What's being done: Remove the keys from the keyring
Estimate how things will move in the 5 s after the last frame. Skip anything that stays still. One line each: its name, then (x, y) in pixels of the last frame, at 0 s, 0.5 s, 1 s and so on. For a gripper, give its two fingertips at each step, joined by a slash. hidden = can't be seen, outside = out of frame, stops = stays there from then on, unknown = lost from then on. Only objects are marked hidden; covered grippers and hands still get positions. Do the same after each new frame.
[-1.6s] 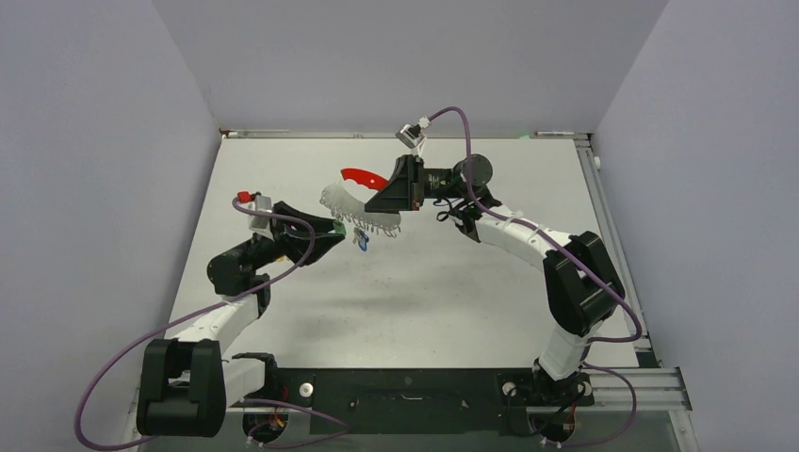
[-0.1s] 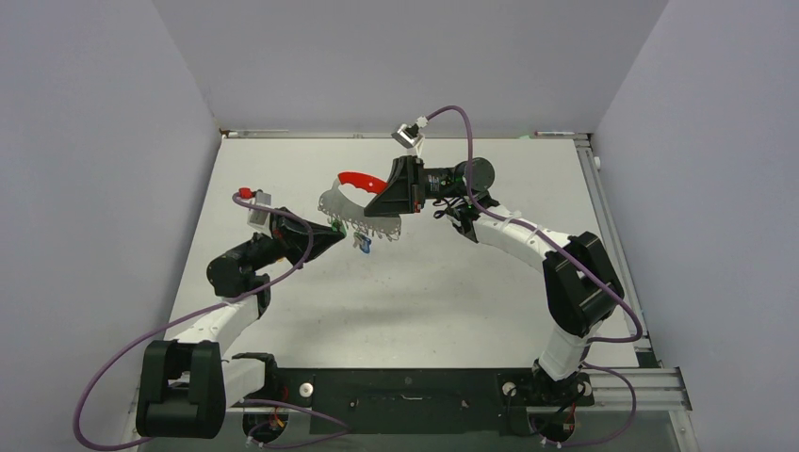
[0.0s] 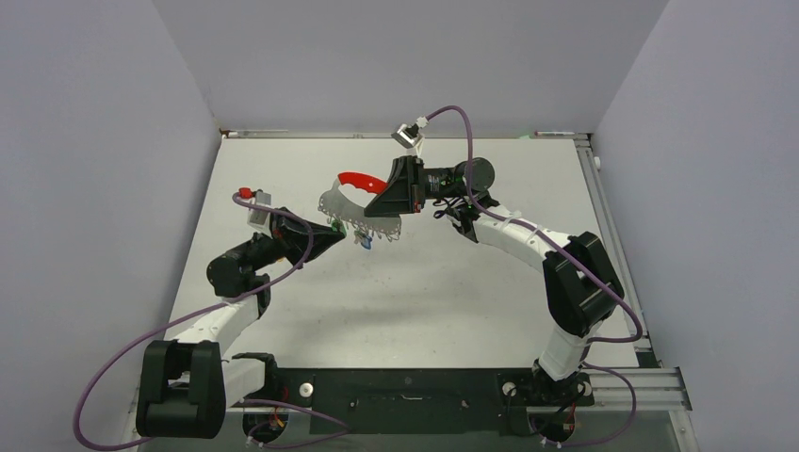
key with green tag: (337, 226) (337, 228) (337, 230) (336, 230) (336, 230) (336, 231) (336, 233) (337, 234) (338, 235) (339, 239) (341, 244)
key with blue tag: (365, 241) (366, 244) (367, 246) (370, 246) (372, 246) (371, 249) (371, 253) (371, 256) (372, 255) (374, 253) (381, 244)
robot's left gripper: (342, 233)/(342, 233) (343, 235)/(343, 235) (343, 237)/(343, 237) (341, 236)/(341, 236) (341, 234)/(341, 234) (340, 232)/(340, 232) (341, 232)/(341, 232) (341, 233)/(341, 233) (342, 236)/(342, 236) (343, 243)/(343, 243) (344, 252)/(344, 252)

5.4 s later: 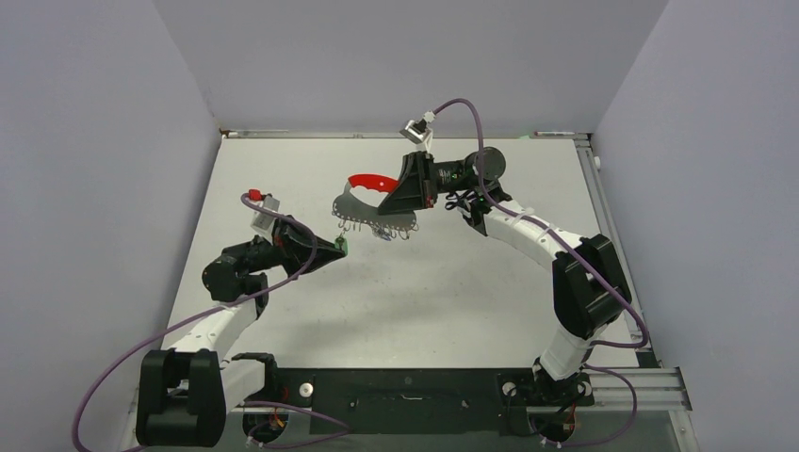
metal keyring holder with red handle: (375, 205) (369, 197) (365, 194) (363, 194) (363, 194) (371, 205) (372, 243) (360, 288) (372, 288) stops
key with green tag: (341, 245) (340, 230) (337, 222) (337, 222) (338, 223) (341, 237) (348, 261) (353, 280) (351, 277) stops
key with blue tag: (383, 235) (376, 232) (370, 230) (367, 228) (365, 228) (373, 238) (382, 248) hidden hidden hidden hidden
robot's left gripper: (343, 251)/(343, 251) (339, 228)/(341, 245) (332, 209)/(337, 227) (334, 202)/(341, 221) (341, 207)/(343, 213) (344, 216)/(344, 216) (362, 237)/(362, 237) (365, 275)/(365, 275) (360, 267)/(360, 267) stops
robot's right gripper: (378, 209)/(378, 209) (373, 202)/(372, 202) (369, 199)/(369, 199) (366, 198)/(366, 198) (365, 199)/(365, 199) (377, 190)/(377, 190) (387, 217)/(390, 217) (409, 239)/(417, 229) (400, 246)/(401, 230) (379, 267)/(379, 252) (365, 269)/(365, 258)

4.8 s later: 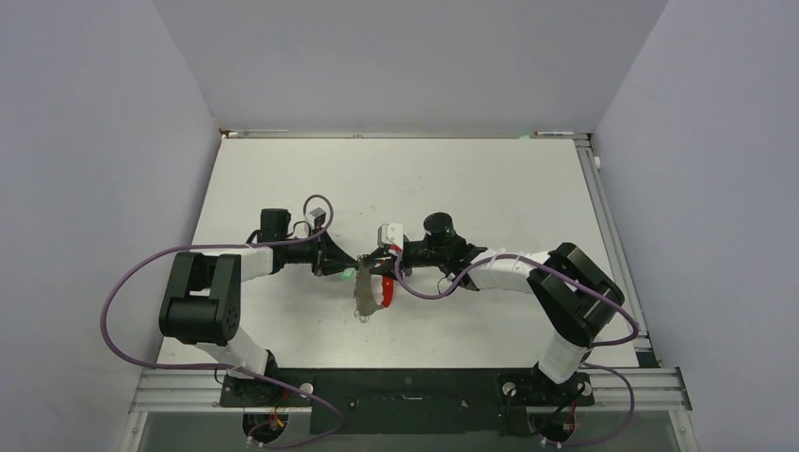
metal keyring holder with red handle: (373, 286) (373, 286) (374, 288) (376, 289) (378, 285) (378, 276) (376, 271) (380, 272) (384, 274) (389, 275) (396, 278)
key with green tag: (348, 273) (348, 273) (350, 277) (353, 278) (362, 270) (367, 269) (366, 274) (362, 268) (358, 262) (358, 260) (368, 265)
robot's left gripper: (358, 264)/(358, 264) (358, 265)/(358, 265) (359, 268)/(359, 268) (349, 262)/(353, 254) (314, 241)/(330, 246) (341, 267)/(350, 283) (365, 253)/(370, 263) (361, 262)/(361, 262) (352, 261)/(352, 261) (351, 269)/(351, 269) (348, 280)/(359, 272)
robot's right gripper: (370, 268)/(370, 257) (361, 272)/(361, 262) (359, 272)/(359, 265) (360, 267)/(360, 267) (364, 266)/(364, 265) (369, 256)/(370, 256) (369, 257)/(369, 256) (373, 251)/(373, 251) (374, 250)/(374, 250) (374, 259)/(374, 258) (381, 257)/(381, 257)

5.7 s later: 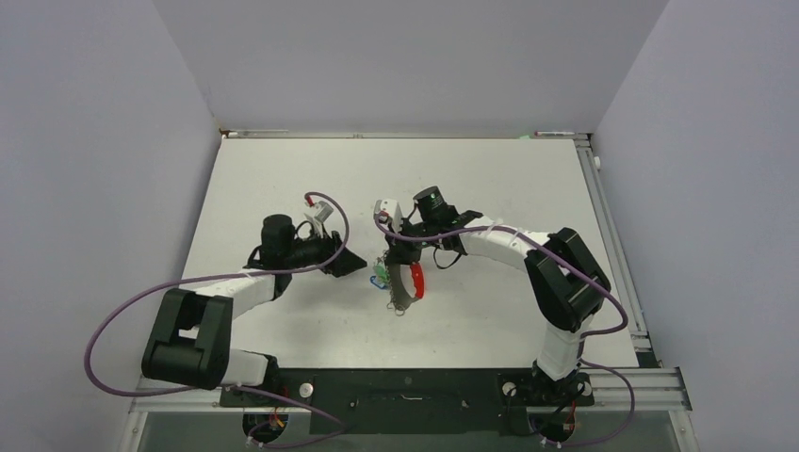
robot's left gripper: (355, 254)/(365, 260) (367, 257)/(373, 260) (372, 258)/(376, 259) (377, 260)/(377, 260) (376, 260)/(376, 260) (376, 257)/(376, 257) (379, 262)/(379, 262) (378, 263)/(378, 263) (375, 250)/(375, 250) (389, 256)/(389, 256) (395, 256)/(395, 256)
robot's right gripper: (386, 260)/(386, 260) (386, 260)/(386, 260) (385, 260)/(386, 260) (387, 259)/(387, 258) (387, 256)/(387, 255) (385, 258)/(385, 258) (384, 263)/(384, 262) (384, 267)/(388, 257) (431, 223)/(440, 209) (463, 178)/(477, 158) (454, 225)/(456, 194)

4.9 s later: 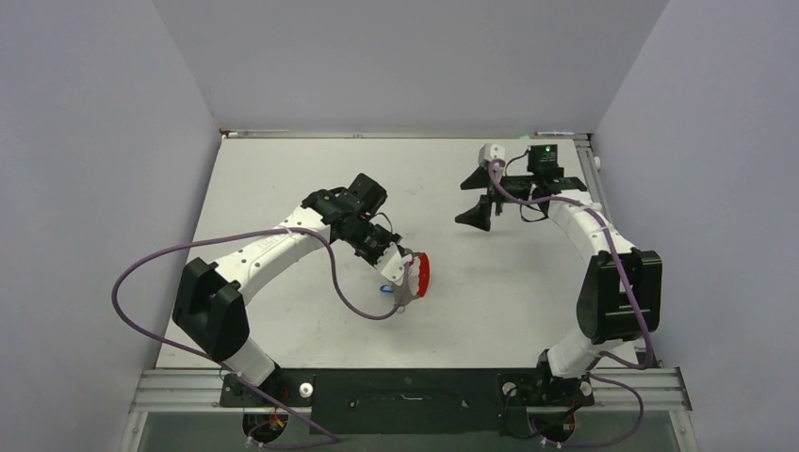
metal keyring holder with red handle: (408, 277) (411, 270) (411, 270) (410, 273) (409, 276) (403, 276) (404, 277) (404, 278) (399, 280) (391, 284) (392, 287)
robot's left gripper: (395, 258)/(395, 258) (399, 254)/(399, 254) (398, 257)/(398, 257) (398, 257)/(398, 257) (398, 259)/(398, 259) (393, 263)/(393, 263) (391, 278)/(391, 278) (400, 273)/(393, 280) (384, 232)/(379, 251) (388, 252)/(378, 271) (398, 267)/(386, 281)
robot's right gripper: (455, 217)/(460, 187) (444, 246)/(438, 221) (418, 240)/(412, 217) (410, 255)/(401, 237) (406, 265)/(397, 251) (405, 263)/(403, 261) (419, 264)/(419, 264) (420, 272)/(419, 271) (417, 265)/(417, 265) (407, 269)/(407, 268) (408, 272)/(407, 272)

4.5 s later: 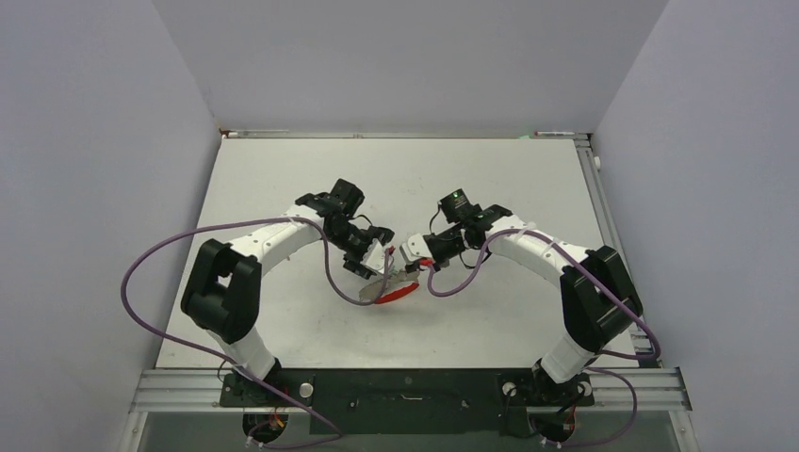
metal keyring holder with red handle: (391, 285) (392, 287) (392, 292) (384, 284) (387, 281) (391, 280) (391, 279) (387, 275) (386, 264) stops
robot's left gripper: (389, 253)/(378, 273) (398, 268)/(387, 281) (392, 278)/(392, 278) (390, 269)/(390, 269) (392, 265)/(392, 265) (395, 261)/(395, 261) (395, 259)/(395, 259) (393, 259)/(393, 259) (388, 259)/(388, 259) (389, 265)/(389, 265) (391, 269)/(391, 269)
robot's right gripper: (407, 269)/(407, 268) (407, 272)/(407, 271) (407, 274)/(407, 273) (409, 272)/(408, 272) (416, 286)/(413, 275) (409, 268)/(405, 257) (402, 268)/(401, 262) (399, 265)/(399, 264) (403, 263)/(403, 262) stops

